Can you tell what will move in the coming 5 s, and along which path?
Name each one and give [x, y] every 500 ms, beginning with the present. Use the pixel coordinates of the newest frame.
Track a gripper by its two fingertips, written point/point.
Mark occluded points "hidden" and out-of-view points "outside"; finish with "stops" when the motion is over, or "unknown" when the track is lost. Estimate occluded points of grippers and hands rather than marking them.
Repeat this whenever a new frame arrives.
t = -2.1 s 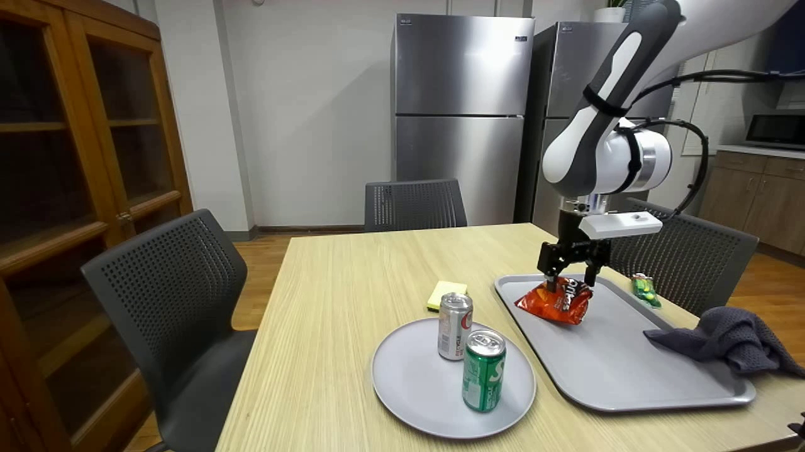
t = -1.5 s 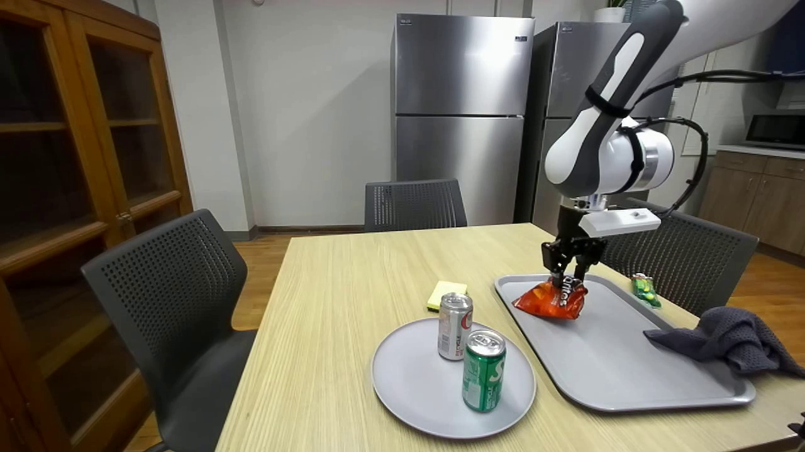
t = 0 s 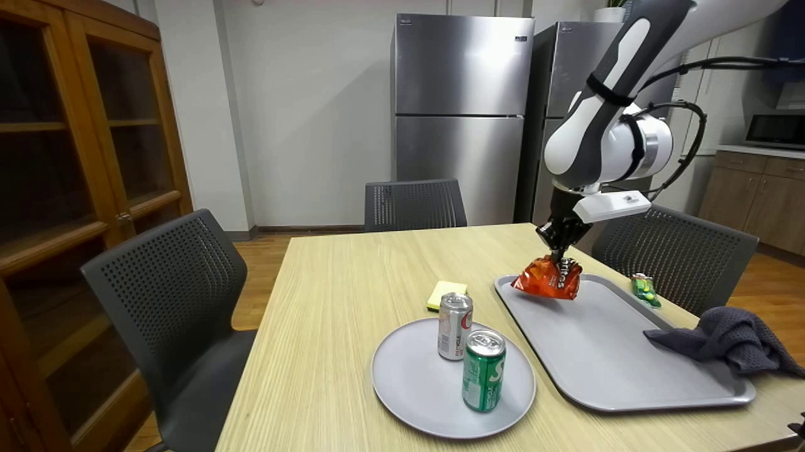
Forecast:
red chip bag: [548, 279] [524, 267] [508, 267] [495, 271] [483, 281] [481, 286] stops
gripper: [556, 261]/[556, 261] [531, 249]/[531, 250] [517, 248]/[517, 248] [504, 254]/[503, 254] [491, 263]/[490, 263] [491, 271]/[487, 273] [497, 269]/[475, 274] [500, 251]/[470, 259] [498, 246]/[470, 257] stops

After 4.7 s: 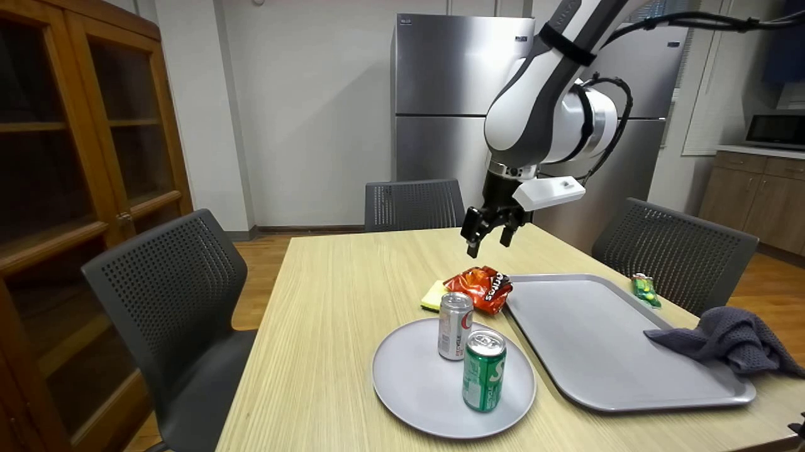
gripper: [502, 244]/[473, 256] [502, 245]/[473, 256] [493, 237]/[463, 247] [473, 243]/[440, 249] [464, 261]/[429, 268] [471, 275]/[435, 283] [478, 287]/[442, 295] [479, 296]/[443, 306] [477, 304]/[442, 315] [470, 304]/[435, 317] [467, 307]/[439, 317]

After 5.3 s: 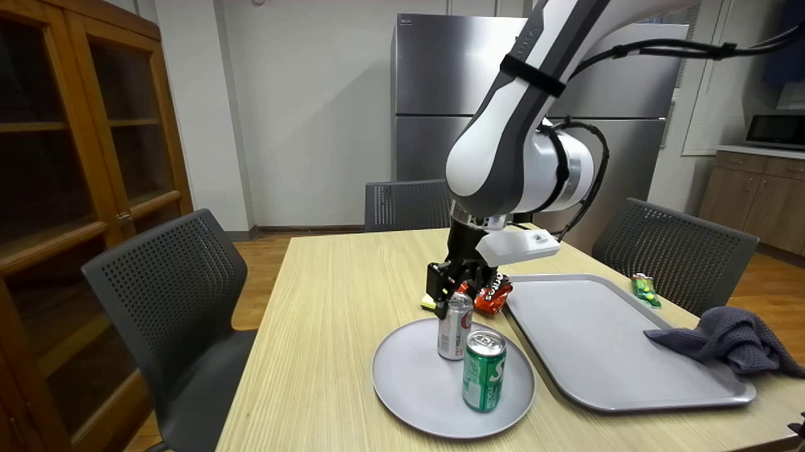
silver soda can: [454, 326] [452, 314] [457, 293] [481, 277] [516, 265] [529, 263] [542, 268] [572, 290] [573, 295] stops
gripper: [464, 308]/[441, 317] [462, 299]/[438, 308] [463, 274]/[439, 281] [491, 259]/[468, 265] [526, 249]/[502, 254] [544, 248]/[519, 253] [548, 251]/[523, 254] [591, 282]/[565, 286] [585, 280]/[559, 285] [583, 277]/[548, 283] [578, 264]/[541, 272]

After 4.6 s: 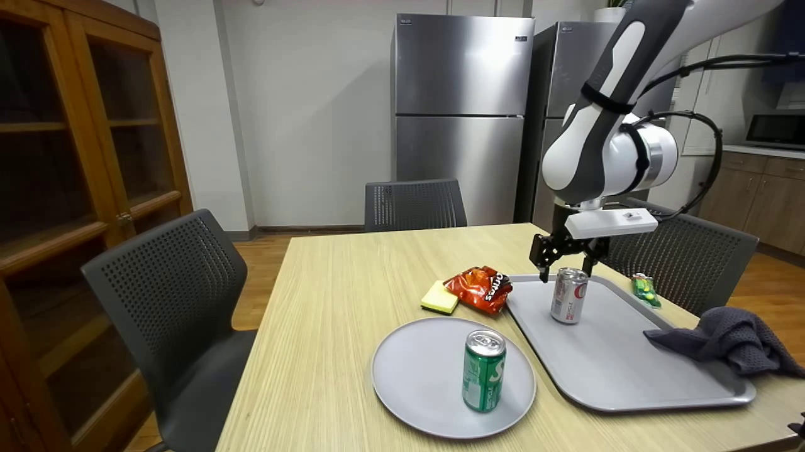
gripper: [584, 275]/[546, 282] [576, 260]/[540, 267] [561, 240]/[525, 248] [528, 242]/[494, 252] [516, 249]/[482, 260] [517, 249]/[483, 260] [517, 249]/[483, 260] [515, 256]/[478, 266] [506, 260]/[466, 270] [494, 270]/[452, 283] [502, 286]/[460, 301]

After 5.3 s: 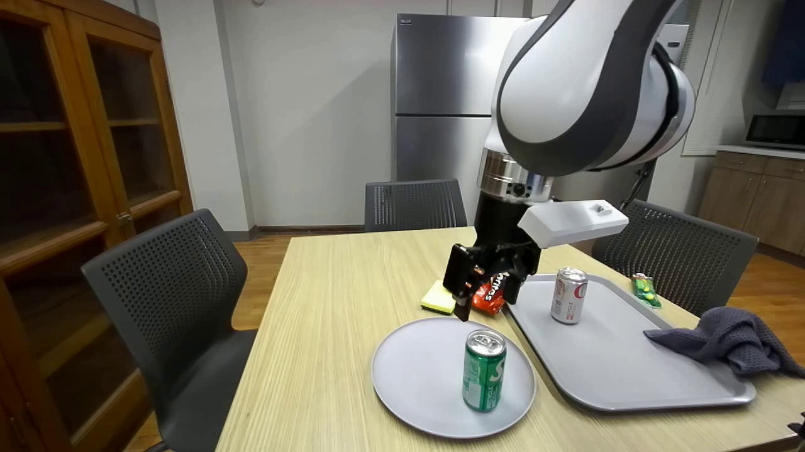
green soda can: [483, 372] [483, 372] [483, 372] [483, 372] [483, 372] [483, 372] [483, 372] [484, 372] [482, 369] [475, 352] [481, 320]
gripper: [505, 300]/[463, 317] [508, 320]/[467, 341] [506, 328]/[466, 350] [503, 335]/[462, 357] [501, 335]/[461, 358] [503, 336]/[462, 358] [504, 340]/[463, 363] [502, 343]/[466, 365] [497, 349]/[470, 364] [485, 331]/[458, 345] [492, 300]/[464, 312]

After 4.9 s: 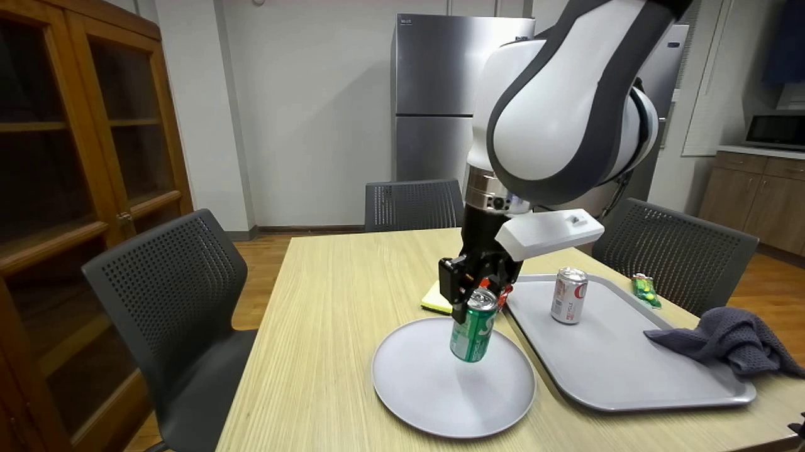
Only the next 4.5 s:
green soda can: [474, 326] [500, 301] [541, 284] [583, 273] [620, 271] [639, 283] [644, 304] [647, 317] [648, 325] [648, 334]
gripper: [487, 307]/[459, 320] [513, 283]/[486, 293] [557, 265]/[528, 273] [598, 259]/[567, 265] [637, 259]/[604, 264] [659, 270]/[624, 274] [665, 296]/[627, 296] [669, 308]/[630, 306] [670, 315]/[631, 313] [669, 323]/[631, 321]

